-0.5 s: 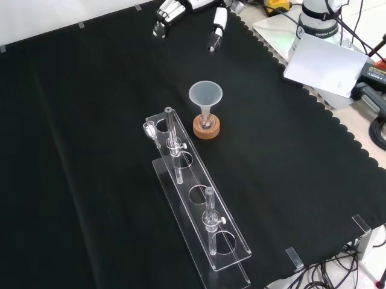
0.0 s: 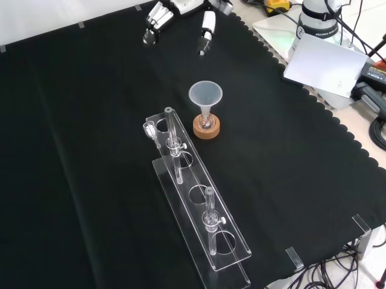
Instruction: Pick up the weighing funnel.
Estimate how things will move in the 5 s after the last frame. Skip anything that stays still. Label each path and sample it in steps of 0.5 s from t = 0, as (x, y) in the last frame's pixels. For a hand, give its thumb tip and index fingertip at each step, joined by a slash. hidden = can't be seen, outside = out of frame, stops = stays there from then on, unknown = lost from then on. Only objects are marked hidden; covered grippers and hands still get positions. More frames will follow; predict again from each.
white five-fingered robot hand: (201, 54)/(149, 42) (182, 65)/(132, 57) (162, 76)/(115, 73) (154, 88)/(112, 88) (159, 94)/(120, 96) (165, 104)/(127, 105) (167, 112)/(131, 117) (169, 117)/(133, 123) (169, 119)/(133, 125) (172, 120)/(137, 128) (172, 123)/(137, 131)

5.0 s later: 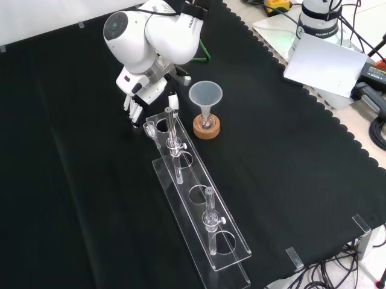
small clear glass weighing funnel: (151, 132) (151, 132) (151, 132) (153, 132) (154, 131) (154, 131) (153, 132) (152, 132) (151, 131) (146, 121) (143, 107)
white five-fingered robot hand: (172, 123)/(137, 131) (170, 125)/(137, 132) (169, 126)/(137, 133) (166, 127)/(142, 132) (165, 126)/(145, 131) (164, 127)/(145, 131) (164, 127)/(144, 132) (163, 128)/(144, 132) (162, 127)/(144, 129) (157, 118)/(138, 120) (154, 107)/(134, 107)

